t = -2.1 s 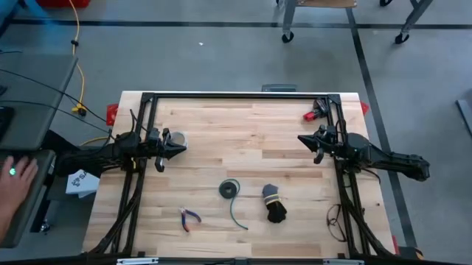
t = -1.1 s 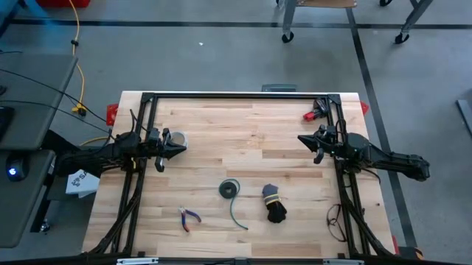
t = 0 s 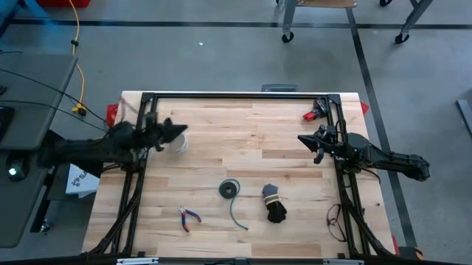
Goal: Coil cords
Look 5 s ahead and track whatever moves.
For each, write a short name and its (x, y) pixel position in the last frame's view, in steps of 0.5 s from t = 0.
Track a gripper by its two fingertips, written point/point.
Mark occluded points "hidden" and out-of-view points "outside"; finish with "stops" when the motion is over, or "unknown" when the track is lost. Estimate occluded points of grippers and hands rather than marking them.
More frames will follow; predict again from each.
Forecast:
black spool of green wire: (229, 190) (229, 190) (229, 190) (229, 190) (229, 190) (229, 190) (231, 192) (241, 178) (244, 131) (239, 105) (237, 104)
robot's left gripper: (190, 128)/(190, 128) (226, 148)/(226, 148) (223, 137)/(223, 137) (213, 163)/(213, 163) (211, 182)/(212, 182) (215, 184)/(221, 185) (223, 187)/(228, 188) (235, 180)/(235, 180) (233, 123)/(233, 123) (227, 109)/(227, 109) (225, 109)/(225, 109)
robot's right gripper: (297, 137)/(297, 137) (297, 137)/(297, 137) (297, 136)/(297, 136) (305, 123)/(305, 123) (280, 136)/(280, 136) (280, 141)/(280, 140) (280, 140)/(281, 139) (278, 137)/(279, 136) (276, 130)/(275, 128) (246, 122)/(247, 116) (242, 123)/(244, 117)

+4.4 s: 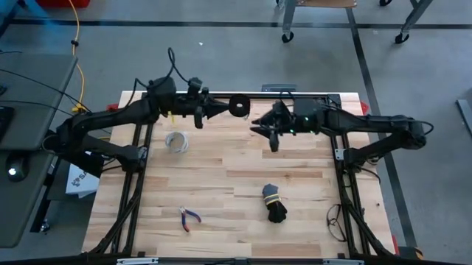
black spool of green wire: (239, 105) (238, 104) (234, 101) (228, 100) (226, 109) (223, 72) (217, 80) (220, 77) (223, 75) (206, 114) (205, 132)
robot's left gripper: (229, 107)/(229, 107) (225, 110)/(225, 110) (224, 105)/(224, 105) (217, 101)/(217, 102) (214, 113)/(214, 113) (212, 73)/(212, 73) (202, 94)/(202, 94) (212, 107)/(212, 107) (212, 79)/(212, 79) (197, 116)/(197, 116) (197, 132)/(197, 132)
robot's right gripper: (249, 127)/(250, 121) (242, 124)/(244, 117) (242, 123)/(244, 116) (243, 119)/(243, 119) (247, 98)/(247, 98) (233, 129)/(233, 129) (255, 115)/(255, 115) (246, 97)/(246, 97) (254, 139)/(254, 139) (272, 137)/(272, 137) (271, 136)/(272, 128)

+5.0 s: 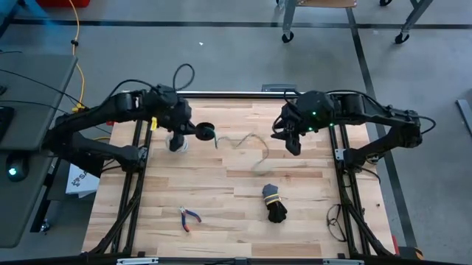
black spool of green wire: (205, 132) (220, 113) (229, 116) (237, 119) (237, 119) (240, 119) (235, 113) (230, 107) (228, 108) (226, 109) (220, 103)
robot's left gripper: (197, 132)/(197, 132) (212, 118)/(212, 118) (225, 119)/(225, 119) (229, 122)/(229, 122) (228, 122)/(228, 122) (222, 127)/(222, 128) (212, 115)/(215, 121) (217, 114)/(218, 121) (219, 112)/(220, 120) (219, 112)/(219, 115) (215, 109)/(215, 109)
robot's right gripper: (271, 136)/(272, 128) (242, 128)/(243, 119) (234, 132)/(234, 124) (239, 131)/(240, 123) (240, 127)/(240, 125) (245, 123)/(245, 123) (240, 117)/(240, 117) (235, 113)/(235, 113) (234, 114)/(234, 114) (230, 116)/(230, 116) (240, 109)/(241, 106)

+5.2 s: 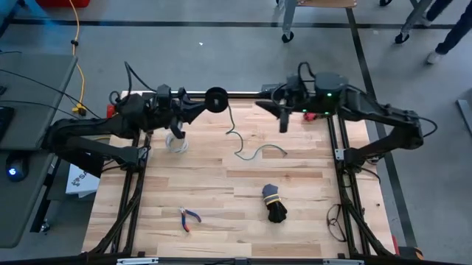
black spool of green wire: (216, 99) (218, 88) (219, 74) (220, 71) (221, 69) (221, 68) stops
robot's left gripper: (209, 103)/(209, 103) (209, 90)/(209, 90) (209, 75)/(209, 75) (213, 72)/(213, 72) (210, 71)/(210, 71) (210, 69)/(210, 69) stops
robot's right gripper: (255, 104)/(257, 97) (246, 126)/(247, 117) (230, 134)/(229, 124) (222, 131)/(222, 122) (225, 125)/(226, 118) (224, 129)/(224, 120) (227, 136)/(226, 127) (230, 126)/(231, 116) (227, 121)/(228, 112) (222, 120)/(224, 111) (223, 117)/(224, 111)

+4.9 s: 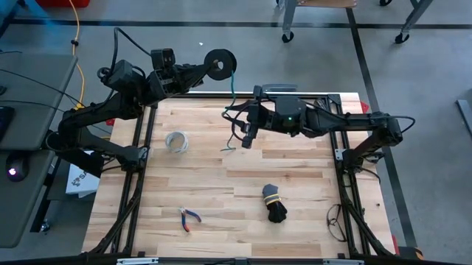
black spool of green wire: (220, 64) (221, 65) (229, 96) (229, 112) (223, 115) (217, 98) (212, 86) (229, 97) (227, 100) (206, 79) (199, 66)
robot's left gripper: (209, 66)/(209, 66) (210, 67)/(210, 67) (219, 93)/(219, 93) (219, 109)/(219, 109) (213, 112)/(213, 112) (204, 90)/(204, 90) (201, 84)/(201, 84) (216, 93)/(216, 93) (218, 100)/(218, 100) (195, 84)/(195, 84) (192, 72)/(192, 72)
robot's right gripper: (223, 117)/(225, 109) (222, 114)/(222, 114) (209, 110)/(209, 110) (208, 94)/(208, 94) (215, 84)/(215, 84) (216, 83)/(216, 83) (219, 69)/(219, 69) (214, 67)/(214, 67) (223, 47)/(223, 47) (239, 44)/(239, 44) (240, 52)/(240, 52)

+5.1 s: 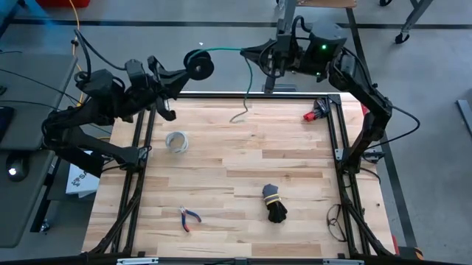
black spool of green wire: (198, 65) (192, 55) (200, 57) (204, 52) (195, 48) (195, 47) (195, 47) (194, 47) (194, 46) (194, 47) (209, 60)
robot's left gripper: (192, 71)/(192, 71) (186, 63)/(186, 63) (191, 62)/(191, 62) (194, 57)/(194, 57) (186, 55)/(186, 55) (186, 55)/(186, 55) (186, 54)/(186, 54) (185, 54)/(185, 54) (185, 54)/(185, 54) (184, 53)/(184, 53) (195, 58)/(195, 58)
robot's right gripper: (240, 52)/(240, 52) (241, 64)/(241, 64) (229, 84)/(229, 82) (224, 95)/(225, 84) (225, 100)/(225, 90) (231, 103)/(230, 93) (226, 100)/(225, 89) (224, 102)/(224, 95) (222, 104)/(222, 97) (219, 103)/(219, 100) (199, 113)/(199, 113)

